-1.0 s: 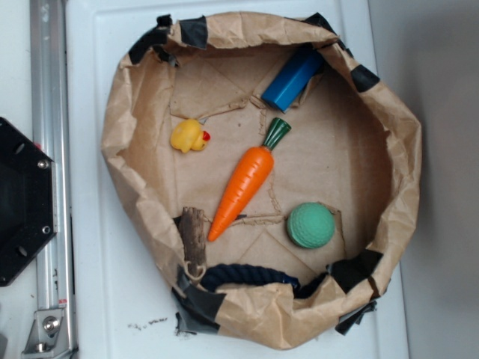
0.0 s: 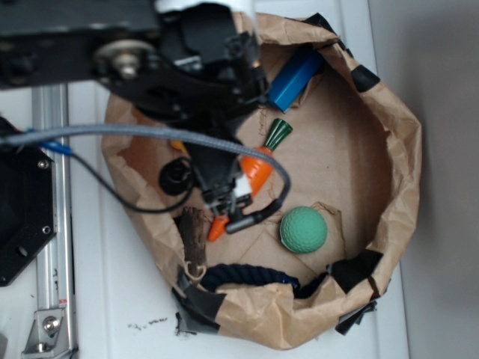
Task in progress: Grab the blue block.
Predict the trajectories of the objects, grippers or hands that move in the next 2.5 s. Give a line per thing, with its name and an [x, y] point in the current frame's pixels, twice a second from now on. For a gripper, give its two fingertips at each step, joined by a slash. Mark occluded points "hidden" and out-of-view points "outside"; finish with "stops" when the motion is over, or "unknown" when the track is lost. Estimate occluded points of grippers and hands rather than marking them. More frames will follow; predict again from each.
blue block: [293, 79] hidden [293, 79] [295, 80] [296, 84] [264, 112]
orange toy carrot: [248, 180] [248, 180] [248, 180] [250, 181] [249, 182] [232, 206]
black robot gripper: [227, 211]/[218, 146] [295, 172]/[256, 108] [344, 136]/[286, 70] [356, 134]/[293, 69] [353, 138]/[292, 74] [309, 170]/[256, 102]

